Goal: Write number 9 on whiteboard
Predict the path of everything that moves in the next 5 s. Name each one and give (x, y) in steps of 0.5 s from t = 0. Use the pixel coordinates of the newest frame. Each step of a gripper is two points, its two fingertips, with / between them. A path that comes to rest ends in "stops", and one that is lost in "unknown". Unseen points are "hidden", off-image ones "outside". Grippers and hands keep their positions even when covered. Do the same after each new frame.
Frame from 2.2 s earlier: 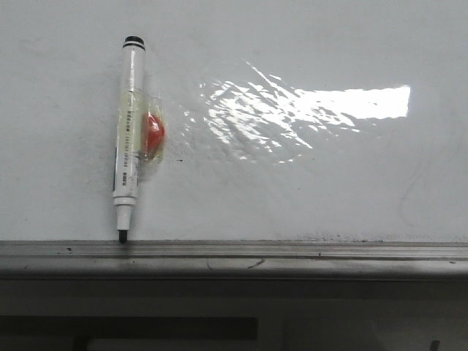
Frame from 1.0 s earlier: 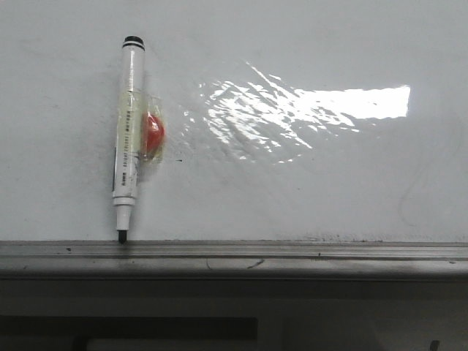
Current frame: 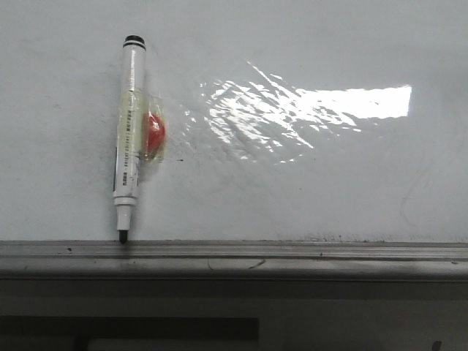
white marker with taped red magnet: (130, 137) (130, 137) (141, 126) (189, 85) (213, 108) (208, 103) (201, 74) (271, 44) (342, 14) (370, 14) (363, 9)
left gripper: outside (45, 98)/(20, 119) (162, 165)/(112, 179) (186, 168)/(152, 155) (170, 233)/(159, 175) (165, 223)/(155, 167) (146, 186)/(139, 135) outside outside outside outside
right gripper: outside outside outside outside (280, 39)/(320, 19) (113, 122)/(198, 84) (139, 55)/(201, 40) outside outside (358, 7)/(384, 4) outside

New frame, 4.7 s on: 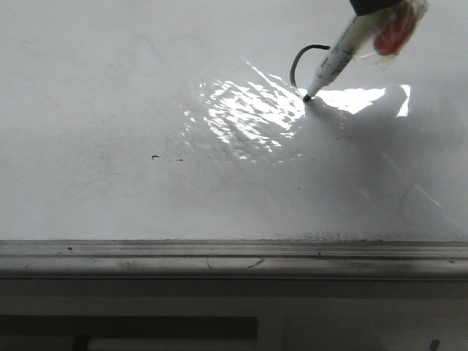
white marker with taped red magnet: (369, 22) (358, 0) (413, 155) (314, 18) (241, 21) (211, 20) (192, 19) (185, 80) (152, 60) (144, 47) (161, 47)
left gripper: outside outside outside outside (164, 84)/(167, 40) (180, 100)/(172, 58) (199, 119)/(178, 80) (178, 203)/(161, 154) (162, 139)/(133, 118) (162, 99)/(127, 96) (174, 78)/(126, 84)
right gripper: (358, 7)/(384, 4) outside (390, 140)/(417, 139) outside outside outside outside outside outside outside outside

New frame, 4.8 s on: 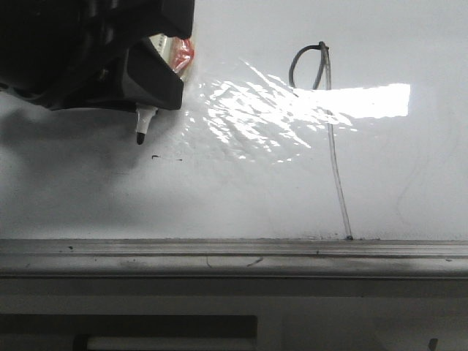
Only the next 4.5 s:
left gripper: (178, 97)/(143, 95) (169, 51)/(102, 68) outside outside outside outside outside outside outside outside

